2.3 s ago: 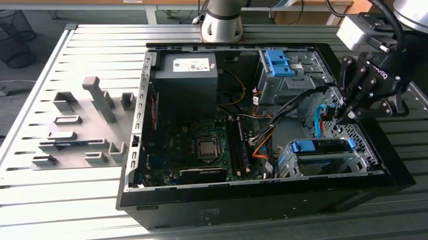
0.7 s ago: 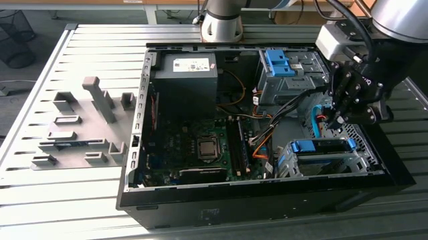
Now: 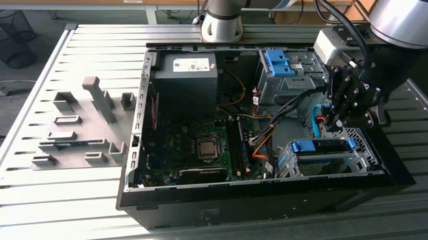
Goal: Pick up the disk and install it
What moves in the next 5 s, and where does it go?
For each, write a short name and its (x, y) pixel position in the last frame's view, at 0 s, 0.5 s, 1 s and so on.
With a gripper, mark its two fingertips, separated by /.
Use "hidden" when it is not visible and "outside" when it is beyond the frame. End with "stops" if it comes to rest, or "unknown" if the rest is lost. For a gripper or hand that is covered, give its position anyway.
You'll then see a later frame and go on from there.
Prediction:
gripper: (333, 124)/(334, 126) (334, 128)/(336, 131) (335, 129)/(336, 132) (335, 131)/(336, 134) (334, 132)/(336, 135) stops

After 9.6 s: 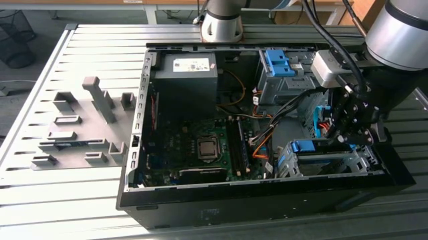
gripper: (334, 136)/(336, 139) (335, 133)/(339, 139) (337, 131)/(340, 137) (338, 134)/(338, 134) (338, 134)/(339, 134) (338, 134)/(339, 134) (338, 134)/(339, 134) (333, 134)/(333, 135) (333, 134)/(333, 135) (337, 129)/(337, 129) (335, 126)/(335, 126)

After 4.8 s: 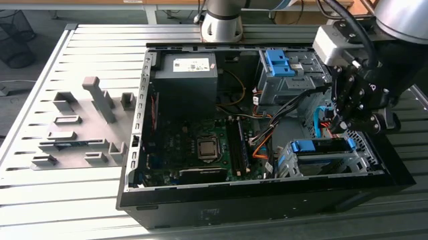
gripper: (337, 128)/(337, 128) (338, 122)/(338, 122) (338, 119)/(338, 119) (337, 117)/(337, 118) (335, 111)/(335, 111) (334, 106)/(334, 106) (329, 103)/(330, 103) stops

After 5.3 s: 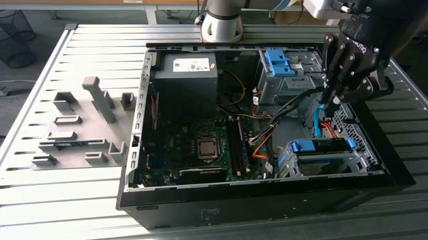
gripper: (328, 101)/(332, 107) (328, 105)/(332, 111) (328, 108)/(332, 114) (327, 111)/(331, 117) (328, 115)/(330, 117) (326, 113)/(327, 116) (323, 110)/(325, 112) (325, 118)/(326, 121) (326, 127)/(327, 130) stops

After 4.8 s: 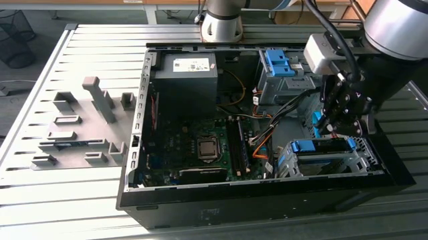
gripper: (324, 126)/(326, 129) (324, 129)/(326, 132) (326, 130)/(327, 133) (327, 132)/(328, 135) (328, 135)/(329, 138) stops

